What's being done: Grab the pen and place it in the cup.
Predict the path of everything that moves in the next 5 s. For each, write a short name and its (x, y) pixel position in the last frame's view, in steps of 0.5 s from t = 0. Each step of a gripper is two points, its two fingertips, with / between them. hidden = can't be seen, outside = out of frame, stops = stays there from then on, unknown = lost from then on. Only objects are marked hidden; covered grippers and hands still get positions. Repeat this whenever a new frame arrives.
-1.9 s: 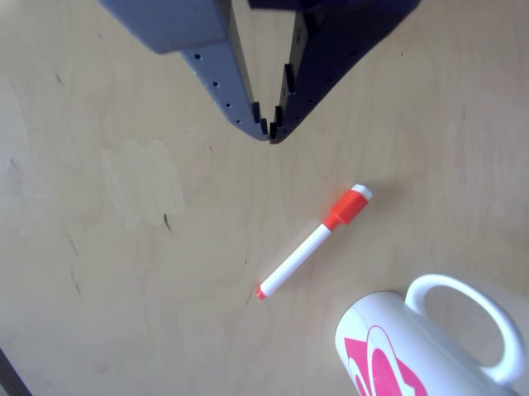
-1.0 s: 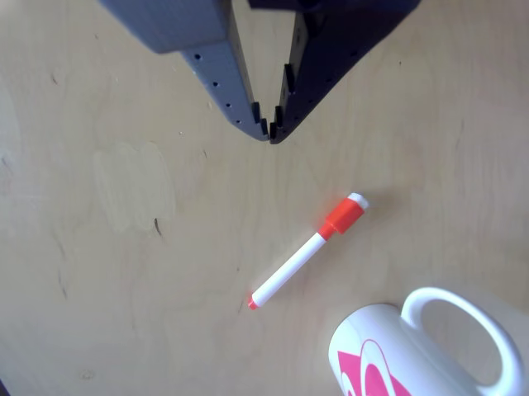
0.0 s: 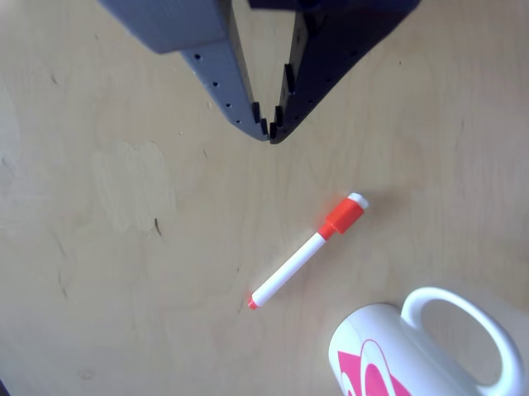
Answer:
white pen with red cap: (310, 249) (310, 249) (293, 213) (269, 172) (250, 155) (248, 176) (249, 186) (274, 186) (268, 183) (275, 186) (265, 175)
grey and black gripper: (267, 139)/(273, 142) (267, 139)/(273, 142) (267, 139)/(273, 142) (267, 139)/(273, 142) (252, 141)/(273, 142) (232, 144)/(273, 142) (226, 145)/(273, 142) (227, 145)/(273, 142) (228, 145)/(273, 142) (229, 144)/(273, 142) (249, 143)/(273, 142)

